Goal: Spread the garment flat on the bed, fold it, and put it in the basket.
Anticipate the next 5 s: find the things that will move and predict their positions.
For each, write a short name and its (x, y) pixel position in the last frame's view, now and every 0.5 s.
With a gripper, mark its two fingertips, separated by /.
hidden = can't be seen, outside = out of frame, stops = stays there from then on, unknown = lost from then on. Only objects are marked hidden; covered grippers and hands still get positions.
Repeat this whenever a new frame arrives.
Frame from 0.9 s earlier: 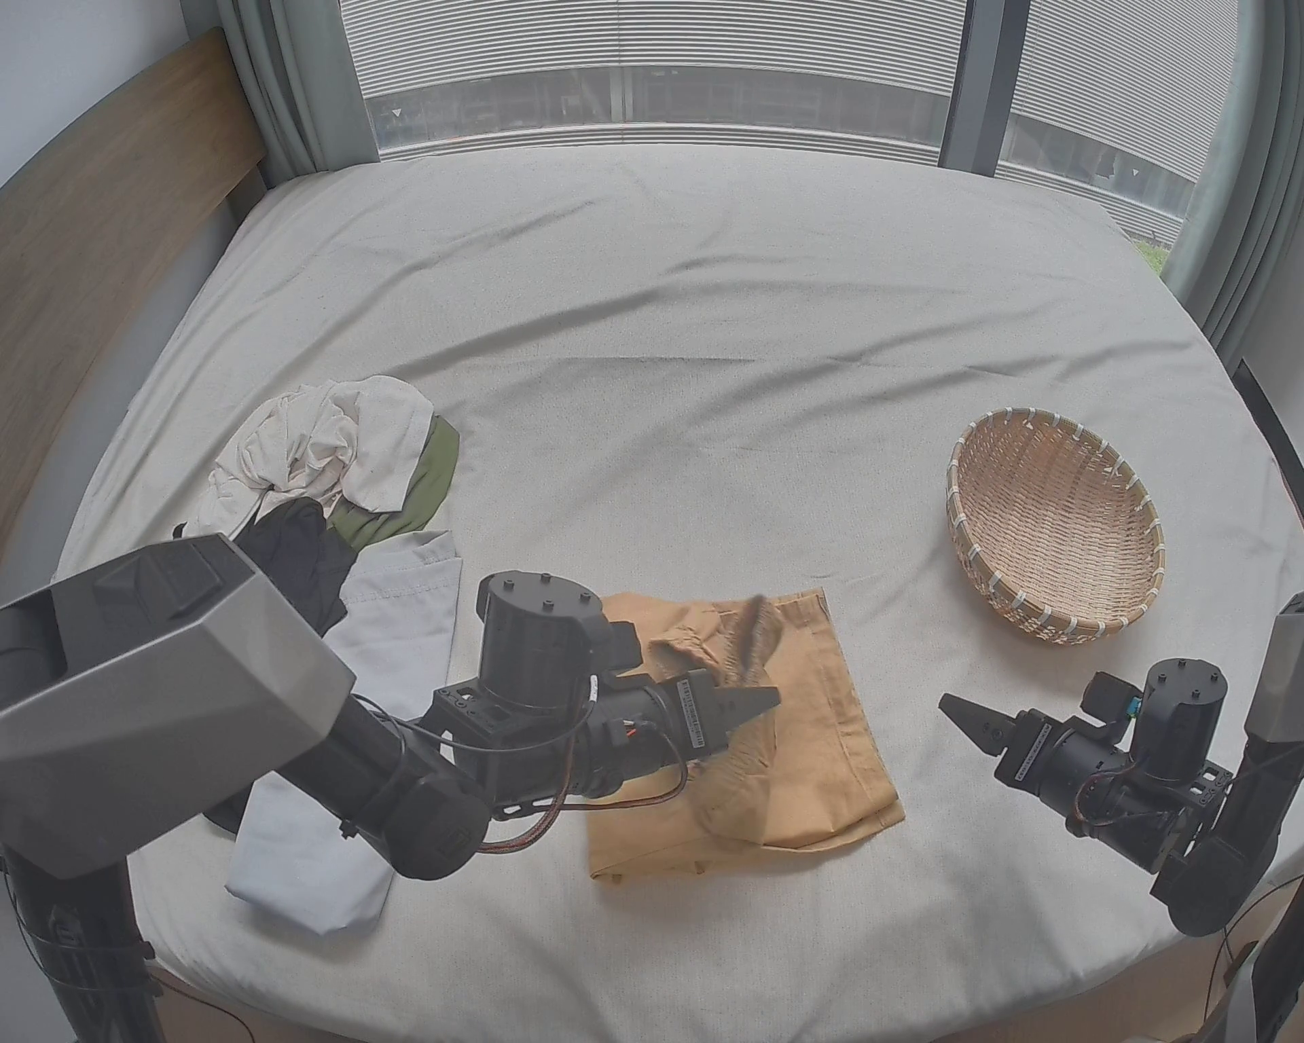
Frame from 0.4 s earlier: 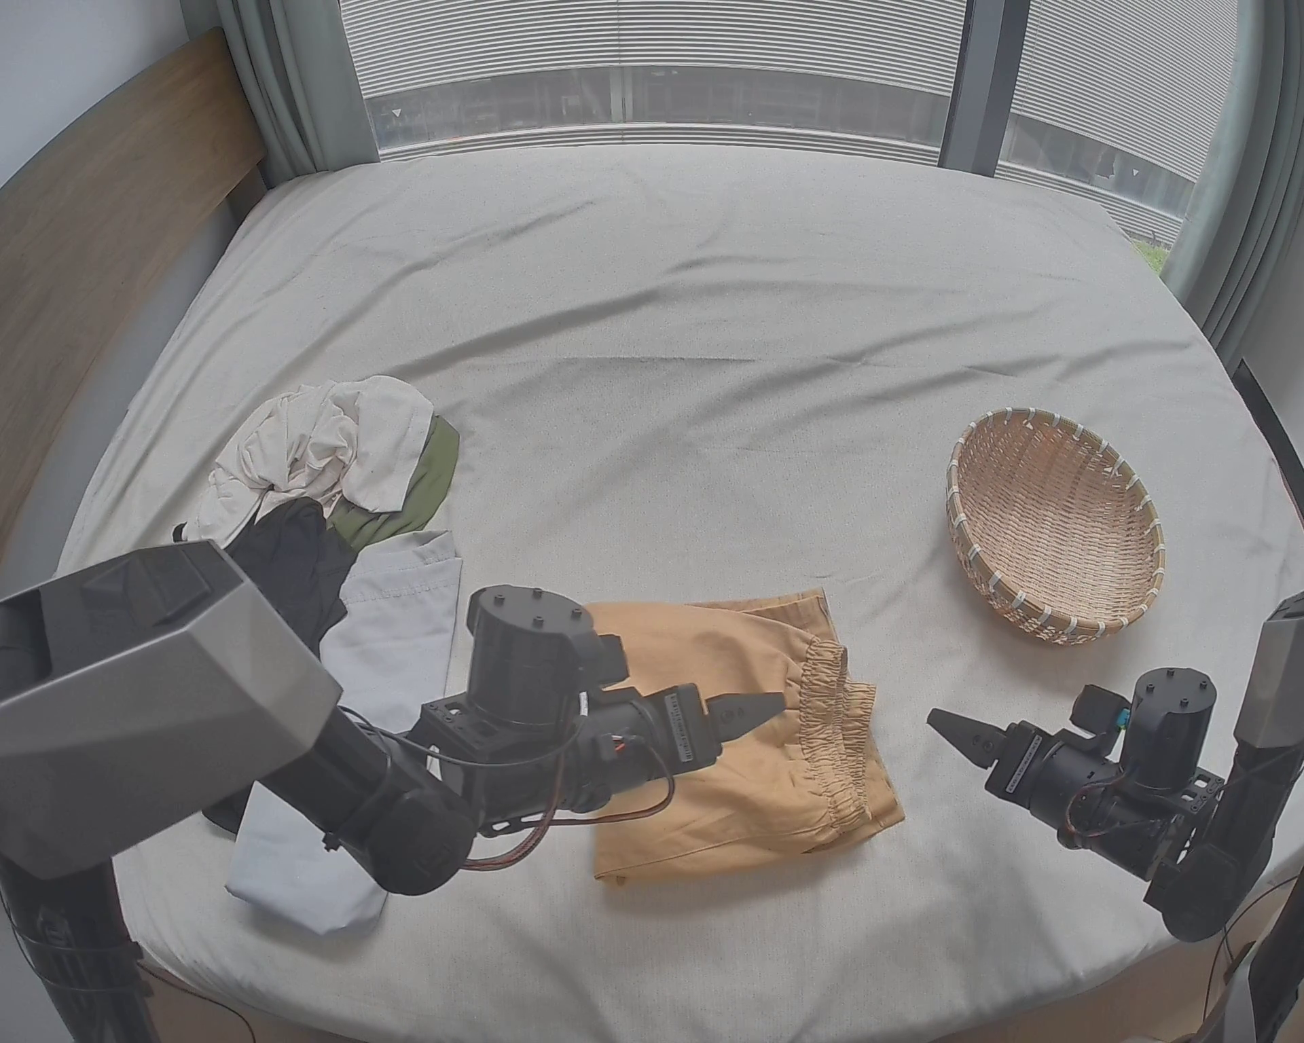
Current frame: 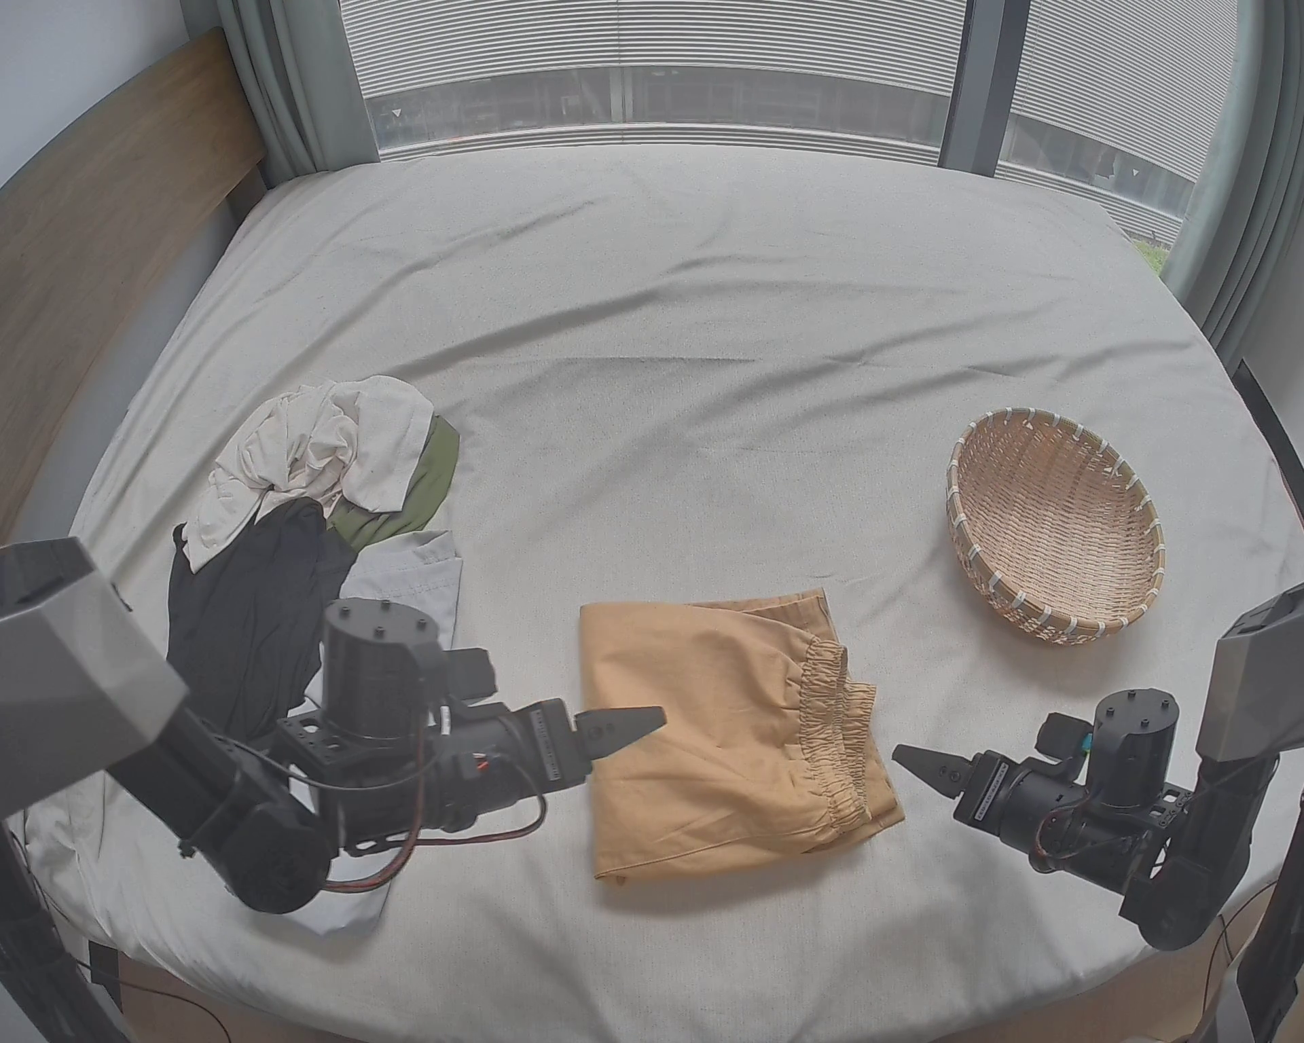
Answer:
tan shorts: (727, 735) (727, 735) (727, 735) (724, 735) (725, 736) (742, 737) (758, 699) (793, 609) (923, 489) (1045, 434) (1057, 458)
robot's left gripper: (558, 742)/(645, 714) (426, 733)/(505, 719) (379, 718)/(461, 735) (365, 755)/(447, 781) (367, 759)/(448, 782) (379, 762)/(461, 789) (383, 758)/(465, 786) (391, 760)/(474, 790) stops
robot's right gripper: (900, 746)/(959, 774) (865, 767)/(925, 798) (820, 774)/(881, 803) (775, 746)/(837, 775) (798, 777)/(812, 782) (794, 722)/(807, 724) (786, 665)/(800, 664) (827, 581)/(842, 577) (971, 443)/(985, 446) (1081, 381)/(1094, 388) (1095, 423)/(1117, 435)

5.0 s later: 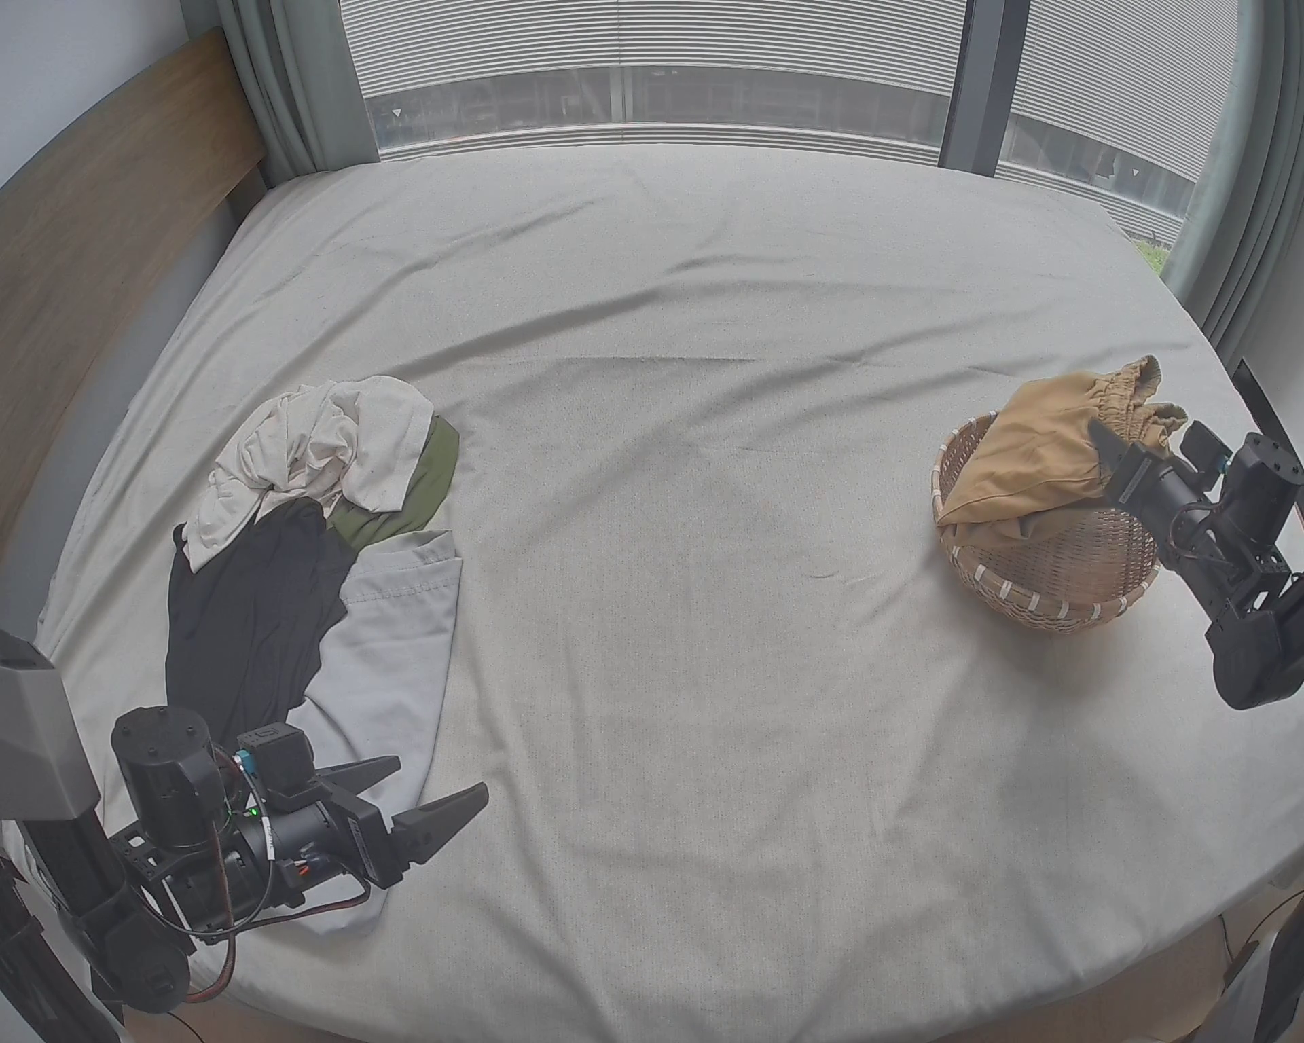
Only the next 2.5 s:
tan shorts: (1057, 458) (1045, 489) (1035, 515) stops
robot's left gripper: (399, 760)/(482, 791) (401, 753)/(486, 787) (409, 703)/(479, 750) (272, 728)/(314, 787) (170, 875)/(234, 952) (63, 868)/(151, 921)
robot's right gripper: (1095, 423)/(1117, 435) (1064, 530)/(1127, 548) (1063, 594)/(1121, 581) (1211, 739)/(1250, 703) (1243, 840)/(1298, 803) (1237, 861)/(1303, 820)

